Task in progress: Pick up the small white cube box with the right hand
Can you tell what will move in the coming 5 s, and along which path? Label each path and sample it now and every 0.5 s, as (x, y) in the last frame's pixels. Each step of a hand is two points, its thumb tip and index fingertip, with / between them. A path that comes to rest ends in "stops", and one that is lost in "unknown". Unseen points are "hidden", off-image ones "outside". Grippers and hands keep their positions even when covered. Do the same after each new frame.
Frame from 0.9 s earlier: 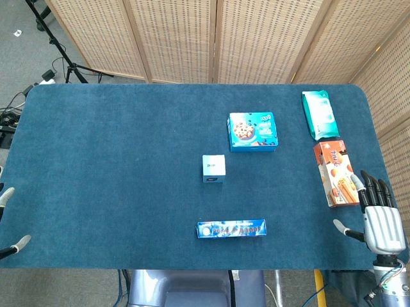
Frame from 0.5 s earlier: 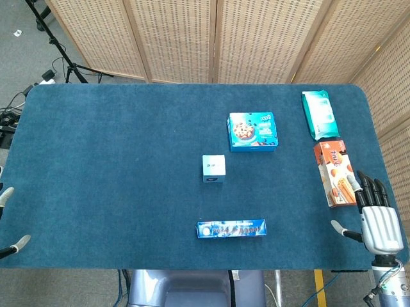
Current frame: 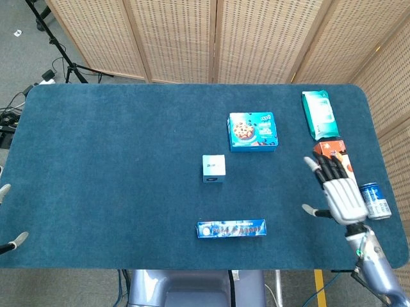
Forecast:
small white cube box: (214, 169) (214, 169) (214, 169) (212, 169) (212, 169) (223, 175) (233, 179) (245, 183) stops
left robot hand: (28, 233)/(10, 185) (27, 228)/(8, 180) (24, 225)/(5, 178) (22, 223)/(3, 175) (25, 224)/(7, 177) (32, 226)/(17, 178) (34, 226)/(20, 178) (36, 227)/(24, 179) (38, 228)/(25, 180) (35, 227)/(22, 179) (34, 227)/(20, 179)
right robot hand: (303, 205)/(305, 158) (247, 189)/(240, 145) (226, 186)/(218, 147) (210, 183)/(202, 151) (211, 181)/(207, 152) (224, 186)/(225, 157) (233, 189)/(237, 163) (244, 195)/(246, 156) (255, 196)/(246, 154) (251, 204)/(237, 164) (238, 204)/(222, 166)

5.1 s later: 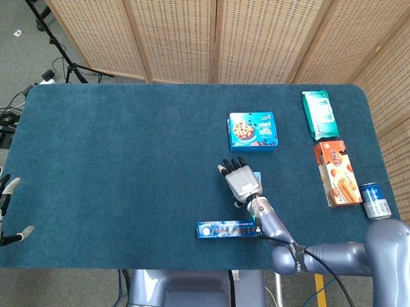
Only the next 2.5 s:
small white cube box: (247, 184) (249, 184) (245, 181) (239, 180) (242, 183) (245, 187)
left robot hand: (33, 226)/(19, 178) (33, 226)/(19, 178) (34, 226)/(21, 178) (37, 227)/(24, 180) (39, 228)/(28, 181) (40, 228)/(29, 181)
right robot hand: (235, 204)/(218, 166) (240, 198)/(226, 170) (237, 193)/(228, 168) (230, 191)/(229, 172) (234, 191)/(235, 173) (237, 194)/(237, 176)

